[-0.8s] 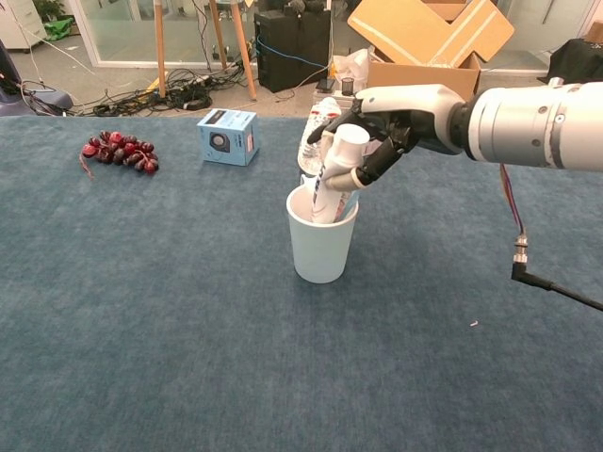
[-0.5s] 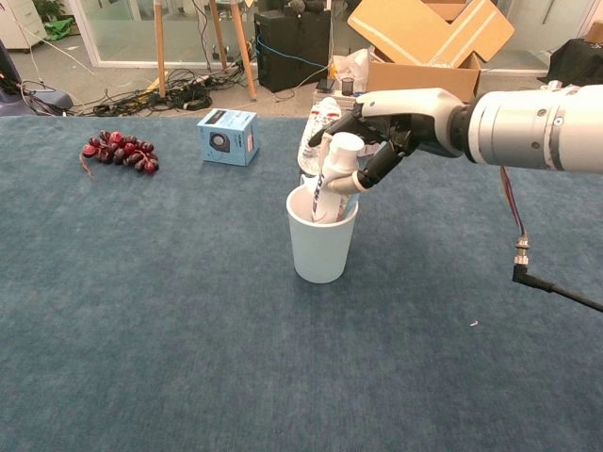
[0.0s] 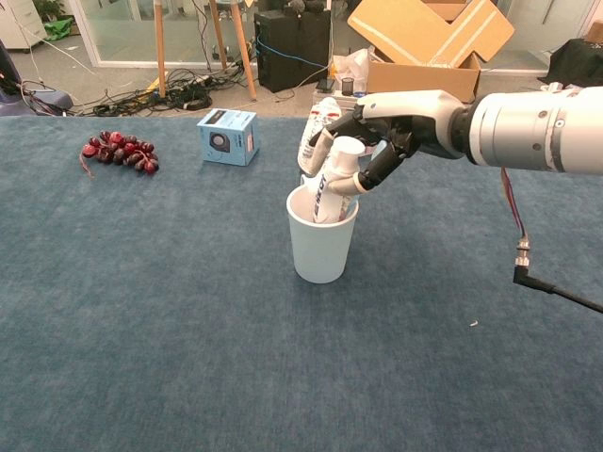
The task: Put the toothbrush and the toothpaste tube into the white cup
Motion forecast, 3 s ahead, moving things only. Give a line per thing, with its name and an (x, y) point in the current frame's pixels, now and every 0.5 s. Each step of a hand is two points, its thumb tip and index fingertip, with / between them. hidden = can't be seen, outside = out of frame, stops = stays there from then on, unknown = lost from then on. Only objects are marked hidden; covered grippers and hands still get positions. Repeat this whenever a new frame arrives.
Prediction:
five-fingered robot hand: (328, 186)/(310, 175) (327, 179)/(301, 152) (332, 169)/(303, 124) (338, 154)/(306, 102) (356, 136)/(318, 84) (434, 110)/(389, 43) outside

